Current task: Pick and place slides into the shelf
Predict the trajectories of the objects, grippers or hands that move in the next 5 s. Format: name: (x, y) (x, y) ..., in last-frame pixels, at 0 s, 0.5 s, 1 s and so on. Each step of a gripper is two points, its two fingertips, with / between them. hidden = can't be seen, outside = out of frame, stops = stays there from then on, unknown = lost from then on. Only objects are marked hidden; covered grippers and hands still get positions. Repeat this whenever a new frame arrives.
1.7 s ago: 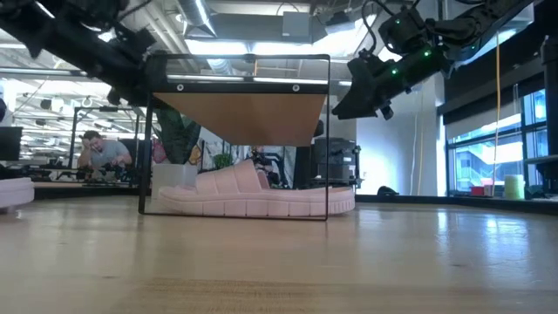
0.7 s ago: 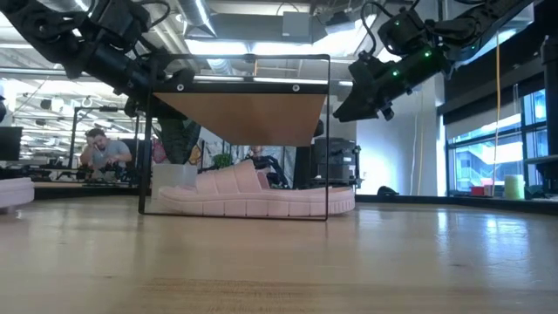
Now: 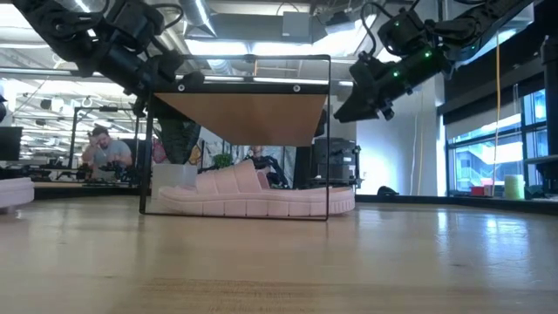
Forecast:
robot's left gripper: (193, 117)/(204, 114) (197, 95)/(205, 90) (185, 56)/(177, 42) (132, 27)/(106, 1) (33, 20)/outside outside outside outside outside outside outside
robot's right gripper: (336, 117)/(340, 121) (339, 122)/(343, 125) (360, 148)/(365, 150) (398, 198)/(402, 199) (390, 192)/(395, 194) (389, 190)/(393, 193) (385, 188)/(390, 191) (382, 185)/(387, 188) stops

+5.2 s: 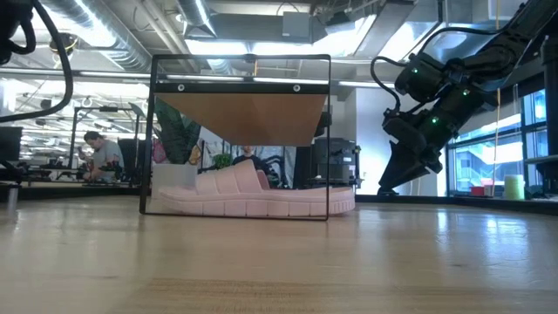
pink slide sandal: hidden hidden hidden hidden hidden hidden (31, 19) (105, 11) (146, 6) (172, 3) (204, 3)
robot's right gripper: (382, 185)/(387, 188) (382, 185)/(387, 188) (382, 185)/(387, 188) (382, 185)/(387, 188) (382, 185)/(387, 188) (382, 185)/(387, 188) (382, 185)/(387, 188) (372, 166)/(374, 173) (343, 60)/(340, 76) outside/(324, 16) outside/(306, 14)

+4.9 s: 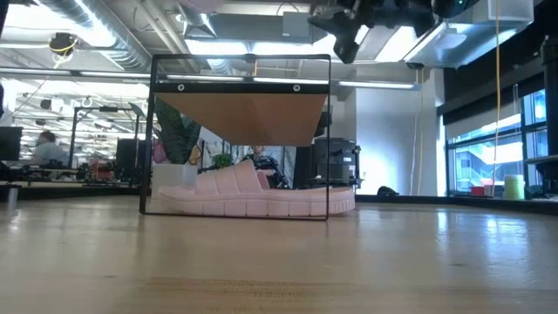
pink slide sandal: (202, 3) (209, 5) (215, 8) (222, 9) (228, 9) (233, 8) (233, 5) (245, 8) (278, 20) (353, 6) (373, 37)
robot's right gripper: outside/(310, 18) outside/(294, 23) outside/(266, 18) outside/(263, 9) outside/(262, 13) outside/(238, 7) outside outside outside outside (390, 11)/(392, 16)

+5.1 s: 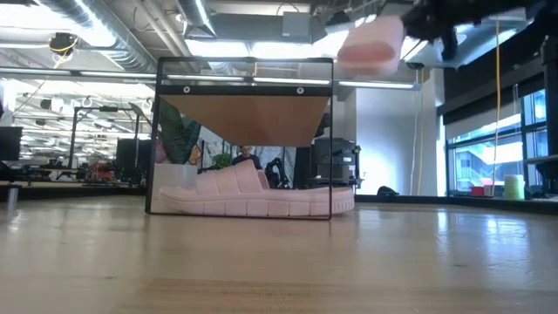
pink slide sandal: (373, 46) (379, 98) (393, 140) (404, 171) (404, 184) (402, 190) stops
robot's left gripper: outside outside (146, 37)/(134, 26) (148, 42)/(138, 30) (148, 42)/(138, 30) (148, 43)/(137, 31) (148, 43)/(137, 32) (148, 43)/(137, 32) (148, 43)/(137, 32) (145, 59)/(134, 50) (145, 67)/(134, 59)
robot's right gripper: (391, 25)/(394, 30) (405, 80)/(408, 84) (422, 115)/(426, 118) (429, 146)/(434, 148) (428, 165)/(439, 169) (432, 188)/(444, 191) (425, 189)/(447, 192) (415, 171)/(426, 171) (412, 161)/(415, 159) (410, 159)/(403, 151) (441, 175)/(427, 166)

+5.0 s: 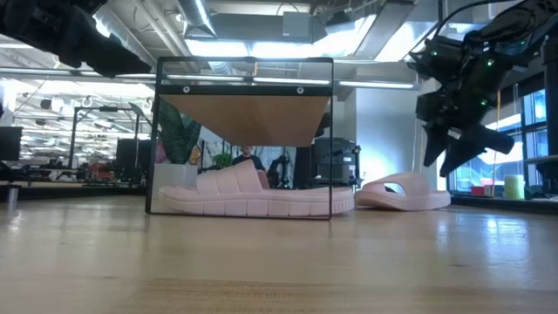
pink slide sandal: (403, 193) (402, 193) (401, 193) (388, 180) (374, 176) (363, 187) (355, 191) stops
robot's right gripper: (441, 175)/(427, 166) (445, 194)/(428, 185) (436, 210)/(421, 200) (429, 206)/(427, 204) (391, 168)/(391, 167) (382, 197)/(382, 196) (366, 202)/(366, 197) (372, 204)/(372, 194) (395, 172)/(393, 162) (386, 162)/(401, 163) (405, 169)/(423, 168)

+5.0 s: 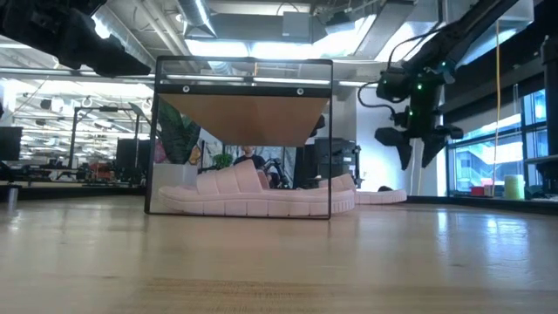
pink slide sandal: (352, 191) (352, 191) (341, 190) (331, 190) (323, 190) (323, 190) (316, 190) (305, 190) (305, 190) (305, 190) (291, 190)
robot's left gripper: (144, 69)/(133, 62) (144, 69)/(133, 61) (144, 69)/(132, 62) (144, 69)/(132, 62) (144, 69)/(133, 62) (145, 72)/(135, 66) (144, 80)/(137, 74) (143, 100)/(144, 96) (143, 101)/(143, 97) stops
robot's right gripper: (405, 169)/(423, 168) (412, 193)/(429, 190) (393, 193)/(410, 191) (378, 189)/(395, 188) (372, 186)/(389, 186) (366, 190)/(382, 190) (349, 188)/(363, 189) (335, 179)/(350, 182) (363, 185)/(380, 183) (365, 195)/(383, 193) (346, 197)/(364, 198)

